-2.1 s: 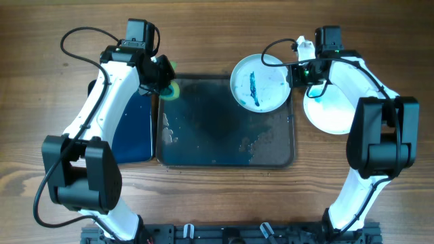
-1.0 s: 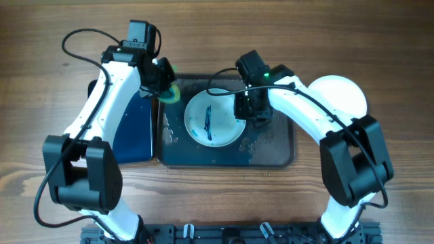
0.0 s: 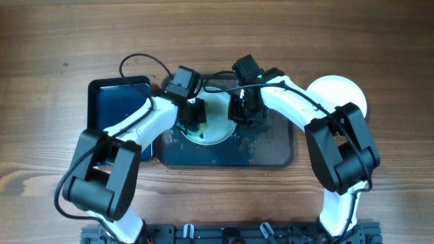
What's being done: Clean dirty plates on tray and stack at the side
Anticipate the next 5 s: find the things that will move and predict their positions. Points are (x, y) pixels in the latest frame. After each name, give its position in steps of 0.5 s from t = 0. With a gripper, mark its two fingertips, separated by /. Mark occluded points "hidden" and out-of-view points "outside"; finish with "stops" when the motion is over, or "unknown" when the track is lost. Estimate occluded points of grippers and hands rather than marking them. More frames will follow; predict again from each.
white plate with blue stain: (208, 116) (208, 116) (207, 116) (204, 120) (203, 121) (211, 114) (225, 101) (228, 83) (208, 94) (209, 116) (207, 117)
green and yellow sponge: (197, 121) (206, 123) (204, 119) (202, 122) (208, 121) (194, 105) (161, 84) (163, 85) (163, 85) (163, 83) (168, 85)
robot's left gripper: (198, 117)/(198, 117) (209, 115)/(209, 115) (202, 116)/(202, 116) (190, 107)/(190, 107) (215, 135)/(215, 135) (178, 82)/(178, 82) (157, 83)/(158, 83) stops
robot's right gripper: (236, 121)/(236, 121) (235, 120)/(236, 120) (234, 121)/(235, 121) (234, 121)/(234, 121) (232, 122)/(233, 123) (233, 122)/(233, 122) (257, 92)/(257, 92) (257, 81)/(258, 81) (244, 102)/(244, 102) (220, 117)/(235, 117) (226, 103)/(229, 102)

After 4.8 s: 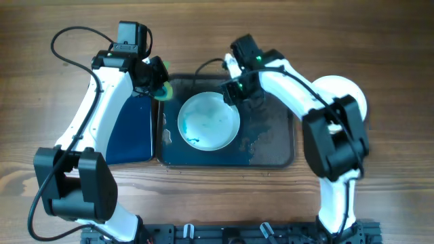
white plate with blue stain: (209, 121) (204, 110) (202, 104) (202, 103) (202, 103) (200, 103) (197, 105) (195, 106) (219, 92) (250, 68) (256, 71)
green and yellow sponge: (163, 83) (175, 87) (184, 95) (194, 102) (196, 100) (183, 94) (173, 88) (162, 83) (161, 81) (168, 81) (170, 78)
robot's left gripper: (160, 81)/(160, 81) (160, 81)/(160, 81) (188, 96)/(188, 96) (188, 101)/(188, 101) (187, 95)/(187, 95) (198, 81)/(198, 81) (185, 99)/(186, 99) (157, 76)/(157, 76) (154, 81)/(154, 81) (167, 80)/(167, 80) (167, 79)/(167, 78)
robot's right gripper: (226, 101)/(237, 97) (230, 107)/(231, 107) (231, 108)/(231, 108) (230, 108)/(231, 108) (230, 108)/(231, 108) (229, 108)/(230, 108) (229, 108)/(229, 108) (221, 109)/(228, 109) (247, 99)/(247, 99) (273, 68)/(274, 68) (272, 82)/(272, 82)

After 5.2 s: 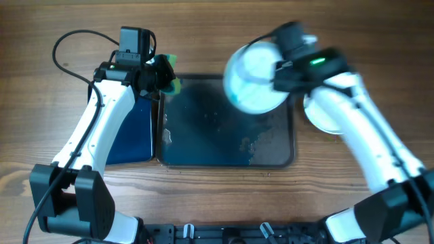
white plate with blue stain: (257, 77) (306, 91) (335, 101) (336, 103) stops
green and yellow sponge: (171, 76) (170, 78) (160, 87) (137, 107) (127, 119) (133, 119) stops
robot's left gripper: (167, 74)/(167, 74) (167, 76)/(167, 76) (167, 78)/(167, 78) (135, 105)/(135, 105) (109, 121)/(132, 113) (104, 96)/(138, 86) (104, 96)/(138, 86) (104, 96)/(139, 86) (104, 97)/(139, 86) (104, 97)/(139, 86) (101, 94)/(136, 82)
robot's right gripper: (294, 80)/(294, 80) (368, 103)/(368, 104) (351, 118)/(361, 128) (333, 66)/(351, 79) (318, 66)/(337, 75) (326, 68)/(358, 75) (336, 74)/(376, 78) (309, 104)/(351, 88) (293, 135)/(328, 120) stops

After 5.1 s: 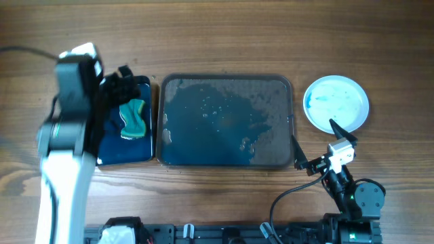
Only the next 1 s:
robot's left gripper: (91, 86)/(128, 73) (95, 122)/(132, 115) (102, 134)/(137, 127)

